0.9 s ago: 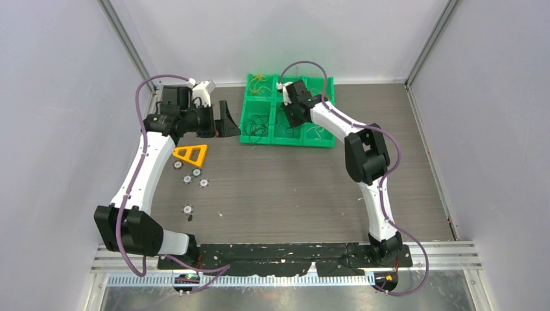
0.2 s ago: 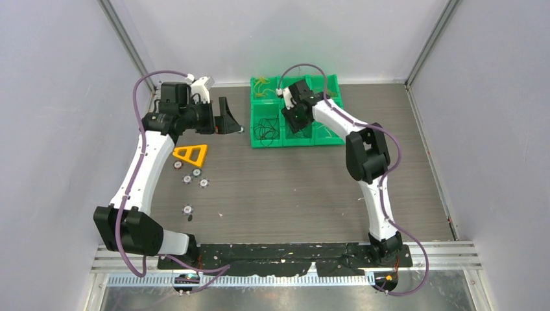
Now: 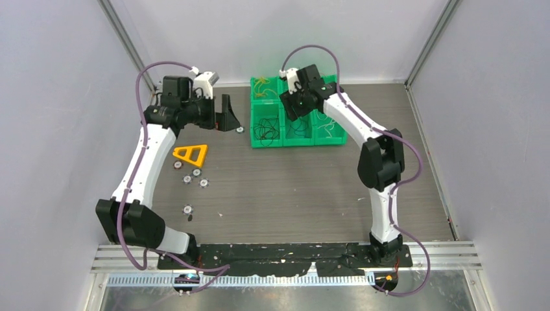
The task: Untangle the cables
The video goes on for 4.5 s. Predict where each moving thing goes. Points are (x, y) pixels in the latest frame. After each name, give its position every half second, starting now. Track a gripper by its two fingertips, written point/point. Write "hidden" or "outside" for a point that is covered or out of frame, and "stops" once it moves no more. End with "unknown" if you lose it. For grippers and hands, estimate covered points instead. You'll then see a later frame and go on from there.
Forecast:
robot's left gripper: (220, 121)/(241, 124) (251, 134)/(261, 143) (264, 140)/(267, 144) (266, 138)/(269, 147) (267, 138)/(268, 141) (269, 126)/(269, 126) (265, 133)/(265, 134) (267, 112)/(267, 123) (264, 94)/(270, 120) (206, 86)/(229, 97)
robot's right gripper: (288, 118)/(300, 110) (308, 118)/(323, 110) (325, 123)/(341, 116) (327, 123)/(344, 116) (328, 124)/(344, 117) (328, 124)/(344, 118) (330, 125)/(346, 119) (329, 125)/(345, 120) (329, 123)/(349, 116) (364, 119)/(388, 115)

